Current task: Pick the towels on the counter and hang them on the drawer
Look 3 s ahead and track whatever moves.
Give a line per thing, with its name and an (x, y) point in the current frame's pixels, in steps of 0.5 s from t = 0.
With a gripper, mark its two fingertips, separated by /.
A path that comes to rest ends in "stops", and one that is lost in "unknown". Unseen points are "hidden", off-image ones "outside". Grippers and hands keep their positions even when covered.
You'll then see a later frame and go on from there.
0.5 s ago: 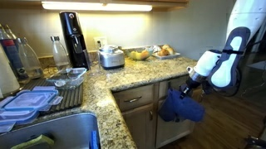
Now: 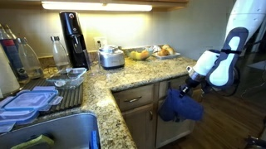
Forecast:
blue towel: (180, 107) (180, 107) (179, 107) (174, 108) (170, 107) stops
gripper: (181, 97)/(180, 97) (179, 98)/(179, 99) (180, 99)/(179, 100) (180, 99)/(178, 100) (182, 97)/(177, 100) (188, 98)/(184, 103) (193, 93)/(191, 99)

